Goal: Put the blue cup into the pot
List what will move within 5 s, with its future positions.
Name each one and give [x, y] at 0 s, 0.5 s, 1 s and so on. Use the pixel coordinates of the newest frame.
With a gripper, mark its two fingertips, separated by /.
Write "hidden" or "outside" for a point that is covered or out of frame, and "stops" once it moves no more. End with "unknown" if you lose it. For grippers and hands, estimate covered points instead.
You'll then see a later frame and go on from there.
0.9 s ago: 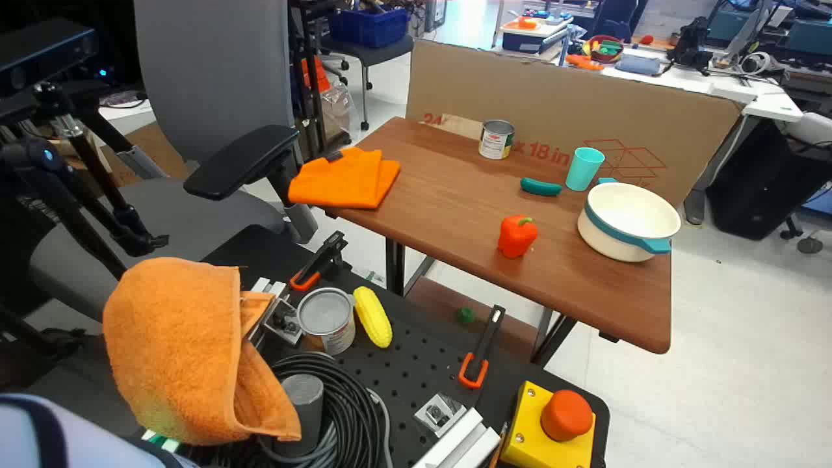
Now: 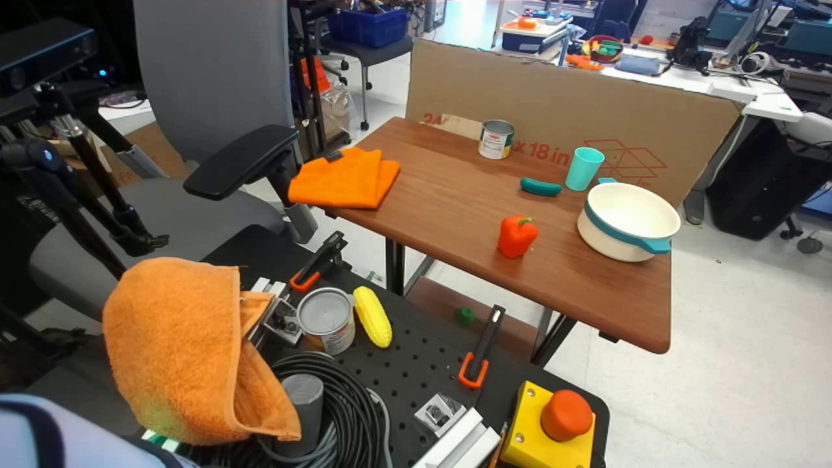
blue cup: [584, 169] [584, 169] [584, 169] [584, 169] [584, 169] [584, 169] [584, 169] [582, 165] [576, 146] [594, 95] [658, 77]
gripper: outside outside outside [642, 52]/[591, 21] [639, 125]/[589, 99] [623, 148]/[576, 125] [615, 157]/[571, 135] [604, 162]/[564, 141] [590, 157]/[571, 146] [590, 69]/[574, 60] [688, 61]/[666, 49]

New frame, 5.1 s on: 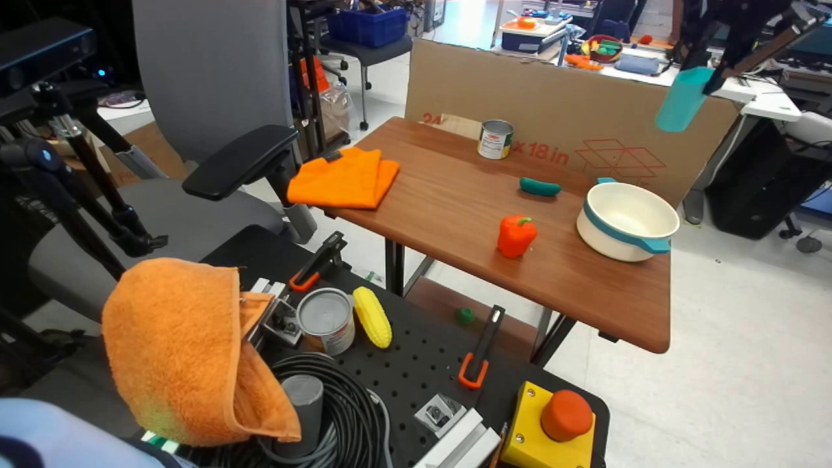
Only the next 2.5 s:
blue cup: [682, 100] [672, 175] [640, 207] [635, 217] stops
gripper: [708, 89]/[685, 77] [695, 171]/[674, 156] [659, 203]/[640, 188] [652, 215]/[635, 201] [657, 222]/[633, 203] [659, 157]/[611, 126]

